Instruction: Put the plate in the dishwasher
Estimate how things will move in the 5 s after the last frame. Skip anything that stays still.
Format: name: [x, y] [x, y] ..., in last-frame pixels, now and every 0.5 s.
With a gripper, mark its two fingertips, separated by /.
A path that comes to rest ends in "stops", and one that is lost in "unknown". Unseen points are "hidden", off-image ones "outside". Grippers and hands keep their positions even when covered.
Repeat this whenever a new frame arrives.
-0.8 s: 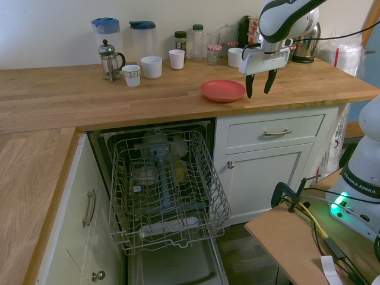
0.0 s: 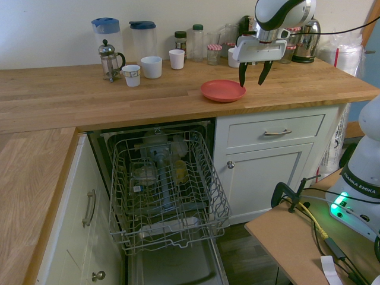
red plate: [223, 91] [223, 91] [223, 91] [223, 91] [222, 91] [219, 89] [214, 86] [202, 80] [191, 74] [182, 72] [170, 78]
robot gripper: [242, 87]/[259, 84] [233, 80]/[251, 82] [230, 83]/[248, 86] [228, 87]/[245, 89] [230, 87]/[242, 88] [233, 87]/[240, 87] [232, 83]/[234, 83] [216, 70]/[219, 69] [201, 56]/[203, 56] [188, 49]/[190, 48] [170, 53]/[172, 51]

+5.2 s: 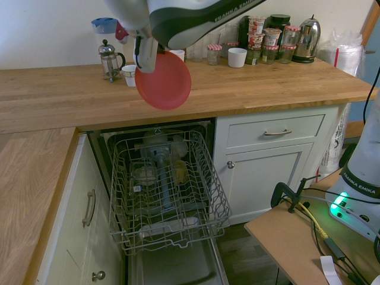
red plate: [163, 80] [147, 120] [146, 148] [146, 167] hidden hidden hidden [161, 205] stops
robot gripper: [161, 54]/[163, 52] [140, 104]/[141, 101] [139, 135]/[140, 132] [138, 155]/[139, 152] [138, 171]/[139, 168] [138, 183]/[139, 180] [140, 194]/[141, 191] [145, 202]/[146, 199] [147, 206]/[148, 201] [145, 208]/[148, 195] [139, 209]/[142, 194]

